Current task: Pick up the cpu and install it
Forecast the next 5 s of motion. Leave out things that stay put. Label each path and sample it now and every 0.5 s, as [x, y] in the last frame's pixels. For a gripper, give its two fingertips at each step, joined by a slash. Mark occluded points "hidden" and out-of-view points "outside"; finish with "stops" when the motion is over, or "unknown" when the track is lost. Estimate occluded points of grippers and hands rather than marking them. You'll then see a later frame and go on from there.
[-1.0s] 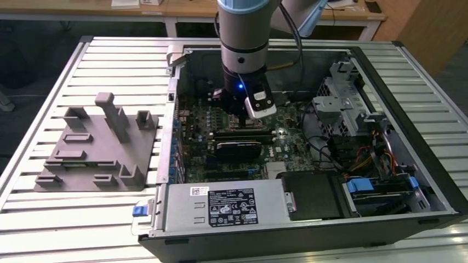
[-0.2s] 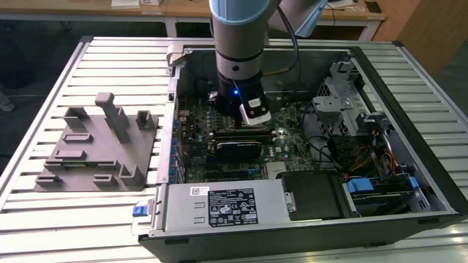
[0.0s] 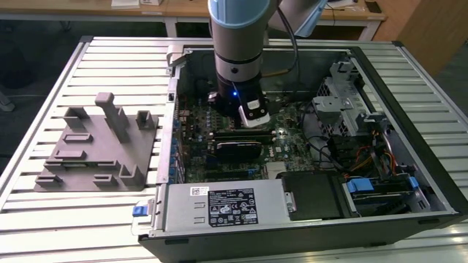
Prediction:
gripper: [238, 128]/[238, 128] [236, 129]/[236, 129] [235, 131]/[235, 131] [234, 132]/[234, 132] [233, 132]/[232, 132] [230, 132]/[230, 132] stops

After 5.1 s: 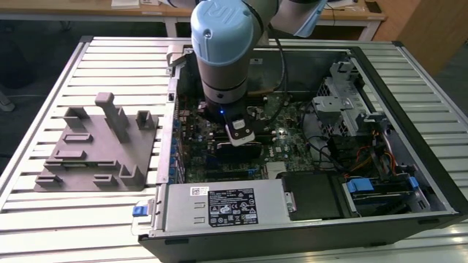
gripper: [227, 132]/[227, 132] [228, 131]/[227, 131] [228, 129]/[228, 129] [231, 129]/[231, 129] [234, 128]/[234, 128] [237, 126]/[236, 126] [239, 124]/[239, 124] [241, 122]/[241, 122] [243, 121]/[243, 121] stops

